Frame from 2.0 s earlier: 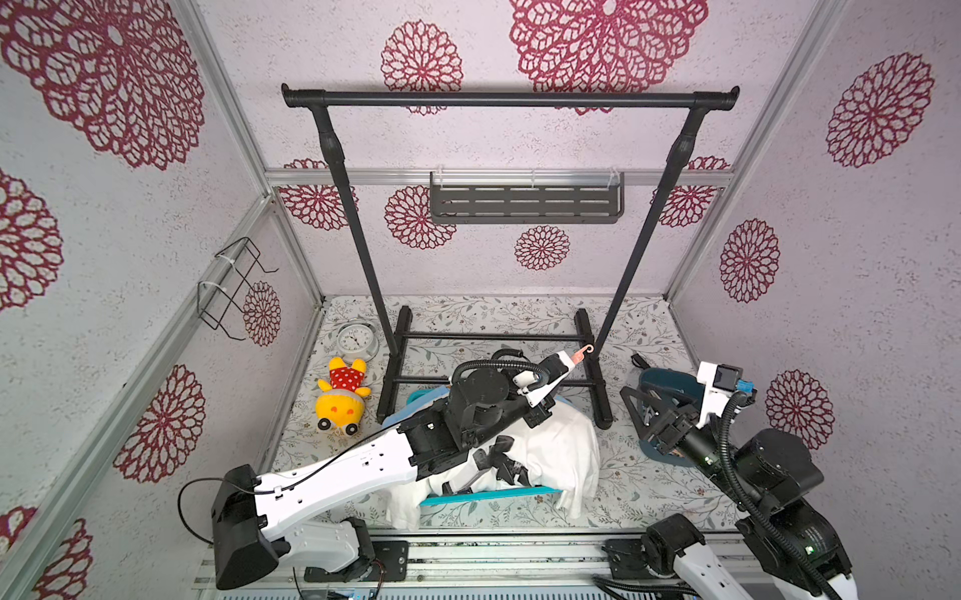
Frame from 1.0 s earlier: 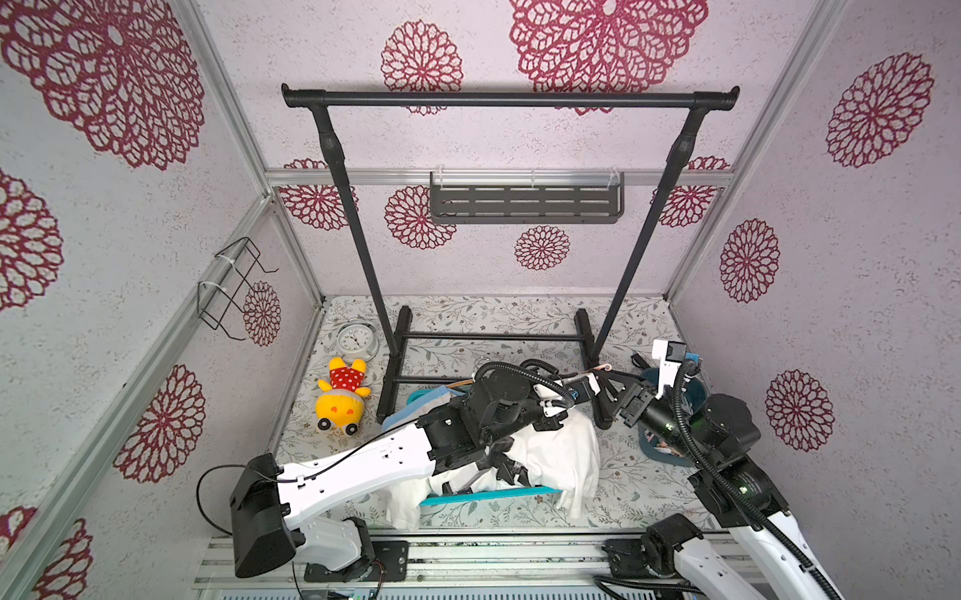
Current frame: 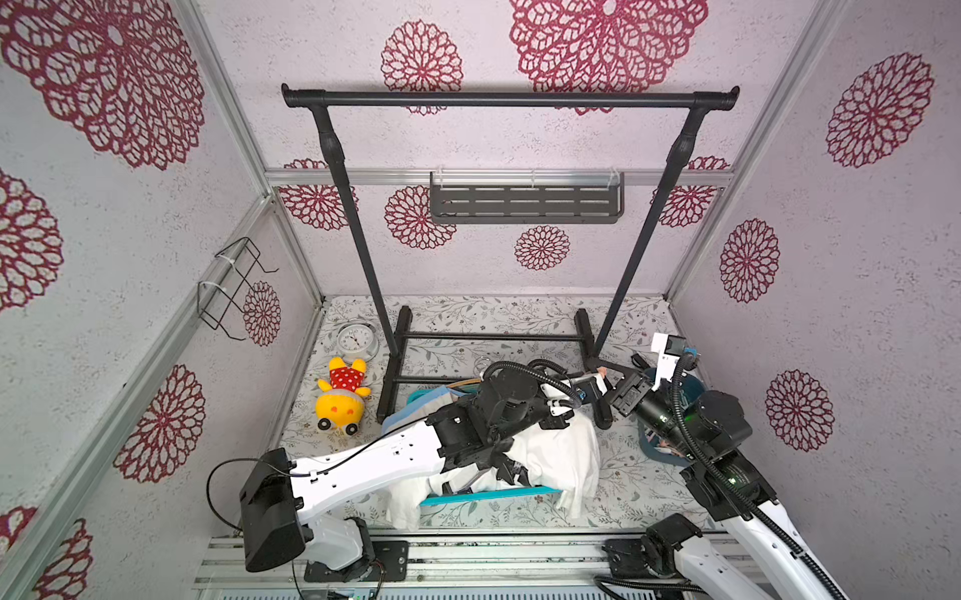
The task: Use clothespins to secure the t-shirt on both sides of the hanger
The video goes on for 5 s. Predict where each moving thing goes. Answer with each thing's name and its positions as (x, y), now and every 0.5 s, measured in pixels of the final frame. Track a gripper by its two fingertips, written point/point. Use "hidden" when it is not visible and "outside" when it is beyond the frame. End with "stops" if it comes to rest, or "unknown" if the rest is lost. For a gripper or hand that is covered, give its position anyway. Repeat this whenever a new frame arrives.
pink clothespin: (599, 376) (597, 377) (592, 379) (586, 376) (577, 369) (572, 364) (570, 361) (569, 360) (567, 349) (543, 339) (505, 333)
mint green clothespin: hidden hidden hidden (542, 388) (542, 388) (542, 388) (542, 388) (540, 386) (545, 381) (567, 397) (596, 426)
wooden hanger: (486, 385) (486, 385) hidden (486, 385) (486, 385) (486, 385) (486, 385) (486, 384) (490, 379) (507, 381) (532, 389)
robot's left gripper: (579, 373)/(582, 380) (573, 371)/(582, 390) (535, 372)/(552, 399) (422, 384)/(451, 404) (398, 407)/(423, 418) (406, 406)/(424, 417) (413, 407)/(426, 417) (419, 409)/(422, 412) (418, 400)/(421, 403) (438, 382)/(441, 386) (458, 373)/(459, 377)
robot's right gripper: (588, 360)/(592, 361) (589, 361)/(592, 362) (597, 363)/(600, 365) (589, 360)/(593, 360) (576, 351)/(580, 351) (574, 349)/(578, 349) (570, 345)/(573, 344) (569, 342)/(573, 341) (569, 334)/(573, 332) (544, 312)/(547, 310) (496, 316)/(499, 313)

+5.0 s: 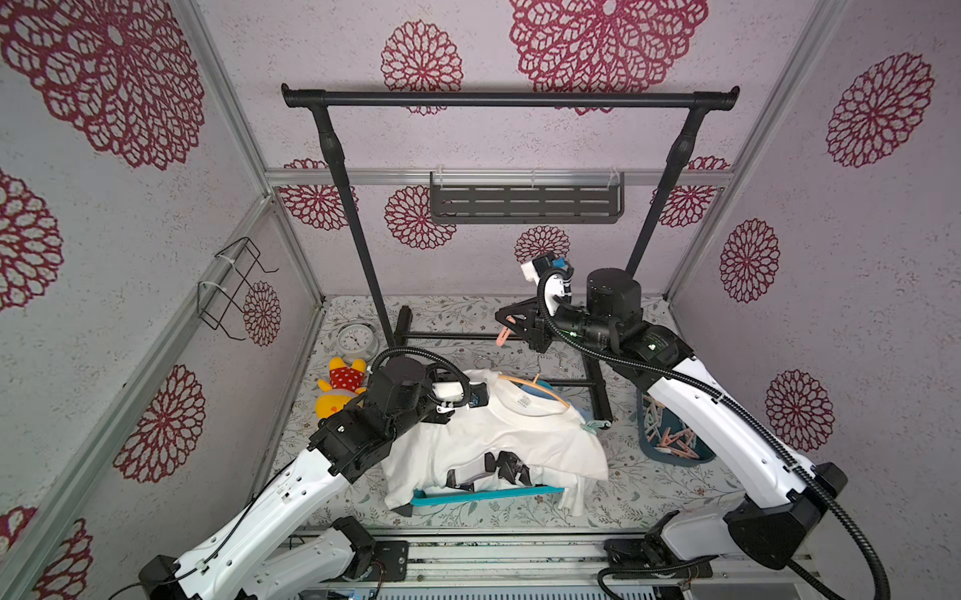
pink clothespin: (505, 333) (496, 346) (487, 360) (479, 372) (473, 378) (470, 381) (469, 382) (470, 381) (469, 380) (468, 375) (467, 370)
robot's right gripper: (496, 316)/(499, 313) (475, 341)/(478, 338) (470, 350)/(473, 347) (467, 358)/(470, 355) (462, 368)/(464, 365) (451, 371)/(454, 368) (464, 365)/(467, 362) (465, 370)/(467, 367) (462, 370)/(464, 366) (459, 366)/(467, 357) (464, 356)/(479, 343)

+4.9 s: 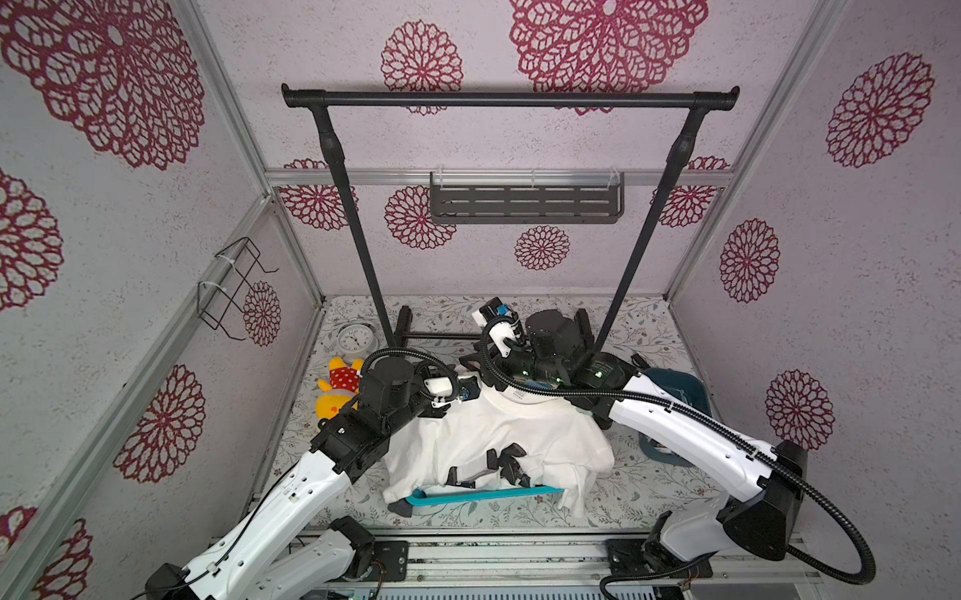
pink clothespin: (467, 371) (467, 366) (475, 364) (478, 368) (480, 369) (478, 368) (475, 369) (480, 381) (474, 386) (476, 391) (471, 399)
mint green clothespin: hidden (587, 405) (595, 406) (595, 407) (596, 408) hidden hidden hidden (619, 405) stops
wooden hanger: (529, 385) (529, 378) (533, 375) (535, 377) (536, 377) (538, 374) (541, 371) (550, 378) (547, 382) stops
robot's left gripper: (452, 366)/(454, 370) (451, 367)/(453, 371) (457, 363)/(458, 367) (460, 368)/(462, 372) (461, 369)/(462, 373) (459, 365)/(462, 374) (448, 371)/(464, 412) (453, 382)/(470, 423) (447, 378)/(463, 410) (448, 373)/(462, 405) (466, 403)/(468, 409)
robot's right gripper: (463, 358)/(476, 346) (481, 337)/(501, 324) (552, 335)/(581, 330) (553, 354)/(579, 352) (553, 336)/(567, 335) (557, 333)/(559, 332) (558, 331)/(559, 330) (567, 339)/(569, 337) (561, 344)/(562, 342) stops

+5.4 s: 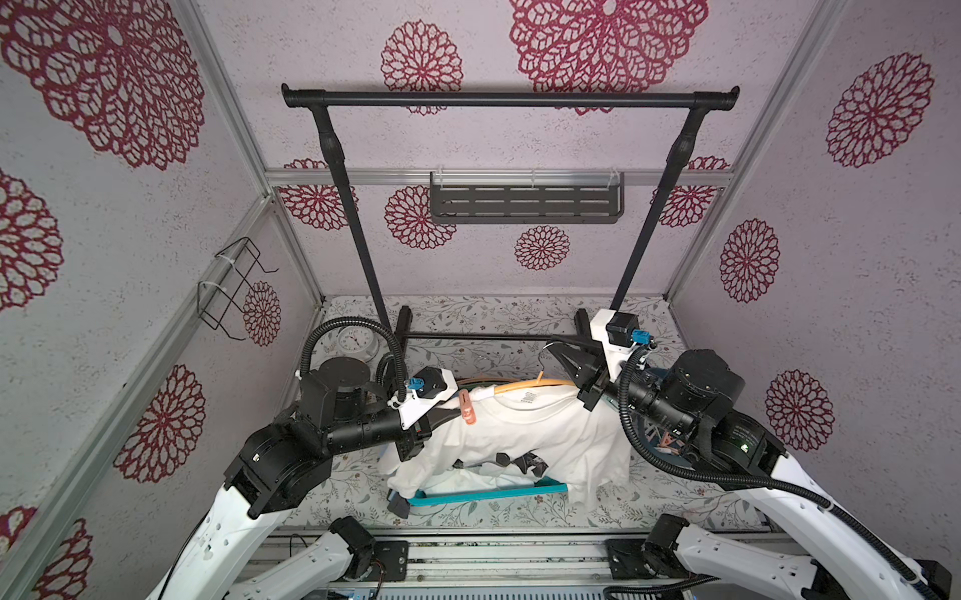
pink clothespin: (466, 406) (455, 406) (445, 406) (428, 400) (401, 365) (362, 336) (308, 338) (326, 319) (387, 293) (408, 256) (410, 239)
mint green clothespin: (614, 396) (618, 387) (621, 378) (635, 358) (631, 301) (592, 239) (567, 203) (561, 189) (551, 198) (534, 169) (527, 152)
wooden hanger: (538, 387) (534, 379) (529, 372) (524, 355) (505, 304) (464, 259) (420, 242) (424, 227) (455, 225) (459, 193) (456, 177)
white printed t-shirt: (509, 441) (510, 436) (511, 432) (518, 421) (510, 394) (486, 371) (468, 358) (464, 349) (463, 348) (459, 332) (459, 324)
robot's left gripper: (459, 406)/(461, 412) (452, 405)/(455, 411) (445, 406)/(448, 413) (431, 392)/(434, 399) (406, 356)/(410, 364) (375, 331)/(381, 337) (324, 326)/(331, 333) (348, 307)/(354, 313) (393, 294)/(400, 298) (395, 267)/(402, 270) (399, 251)/(406, 254)
robot's right gripper: (548, 342)/(553, 336) (563, 335)/(576, 317) (655, 303)/(678, 292) (668, 331)/(699, 333) (660, 372)/(688, 377) (587, 408)/(611, 411) (566, 408)/(588, 407) (541, 422)/(560, 399) (504, 432)/(515, 409) (472, 363)/(475, 360) (463, 356)/(488, 335)

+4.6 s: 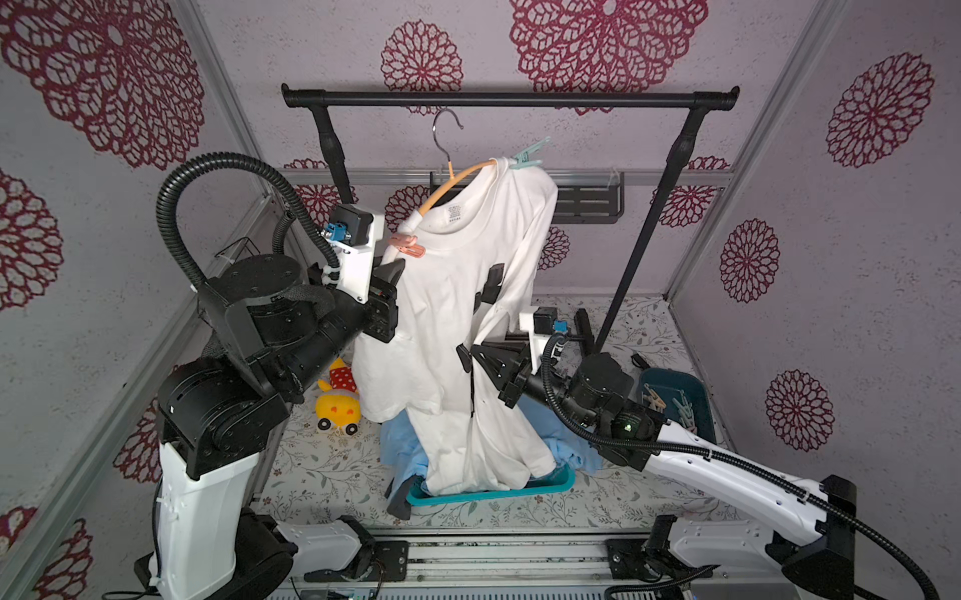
pink clothespin: (407, 244) (411, 237) (419, 243) (414, 250) (402, 244) (410, 226) (421, 210) (380, 191) (367, 184) (355, 184) (357, 186)
mint green clothespin: (529, 154) (527, 151) (530, 165) (524, 172) (520, 148) (515, 135) (504, 130) (449, 117) (427, 112) (411, 113) (411, 120)
wooden hanger: (455, 180) (456, 175) (463, 187) (458, 193) (447, 177) (449, 162) (450, 152) (401, 136) (383, 131) (368, 134) (369, 139)
white printed t-shirt: (458, 325) (459, 324) (457, 325) (452, 327) (456, 309) (454, 282) (450, 263) (419, 250) (402, 244) (389, 242) (388, 248)
robot's left gripper: (394, 259)/(401, 262) (399, 253)/(406, 256) (405, 258)/(412, 260) (398, 269)/(405, 272) (390, 261)/(397, 264) (399, 243)/(406, 246) (400, 226)/(408, 228) (361, 211)/(368, 213) (347, 203)/(354, 205) stops
robot's right gripper: (471, 348)/(475, 345) (469, 383)/(496, 355) (458, 430)/(485, 398) (453, 402)/(454, 401) (481, 363)/(482, 362) (501, 291)/(502, 290) (481, 288)/(482, 287) (455, 274)/(455, 274) (419, 285)/(420, 285) (403, 305)/(404, 304) (400, 310)/(404, 308)

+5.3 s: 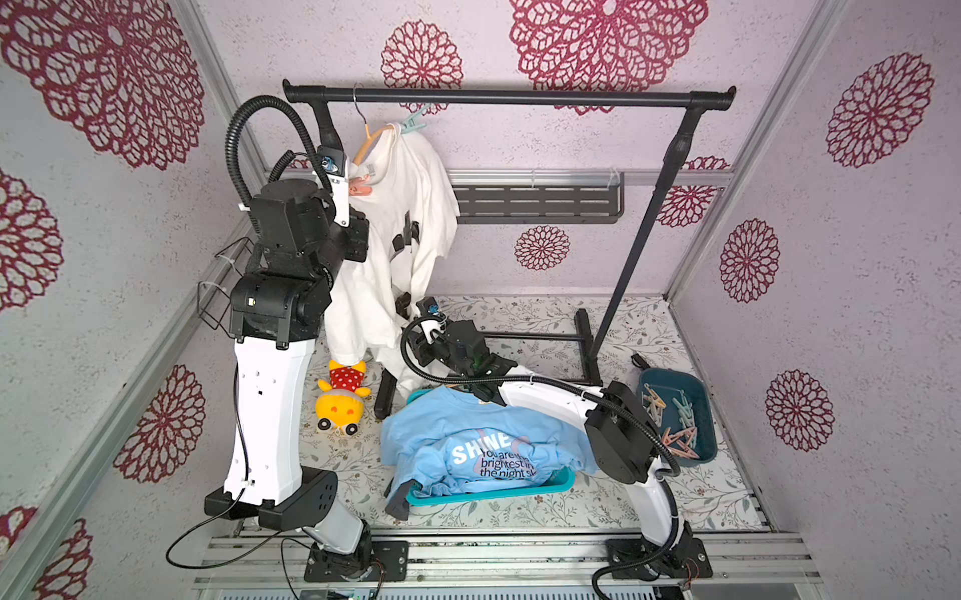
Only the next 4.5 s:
pink clothespin: (357, 187) (350, 192) (342, 191) (335, 189) (329, 188) (323, 186) stops
mint green clothespin: (413, 123) (411, 126) (418, 127) (424, 129) (428, 131) (431, 134) stops
robot's left gripper: (339, 207)/(346, 209) (310, 202)/(354, 209) (299, 230)/(363, 237) (342, 287)/(395, 298) (363, 351)/(409, 356) (347, 363)/(388, 353) (309, 361)/(346, 339) (345, 347)/(385, 332) (414, 367)/(450, 369) (432, 379)/(462, 383)
robot's right gripper: (401, 328)/(415, 318) (415, 321)/(440, 306) (446, 328)/(476, 312) (483, 335)/(515, 324) (447, 323)/(474, 317) (449, 322)/(476, 317) (468, 310)/(497, 305) (519, 337)/(552, 333) (602, 361)/(636, 370) (674, 394)/(696, 411)

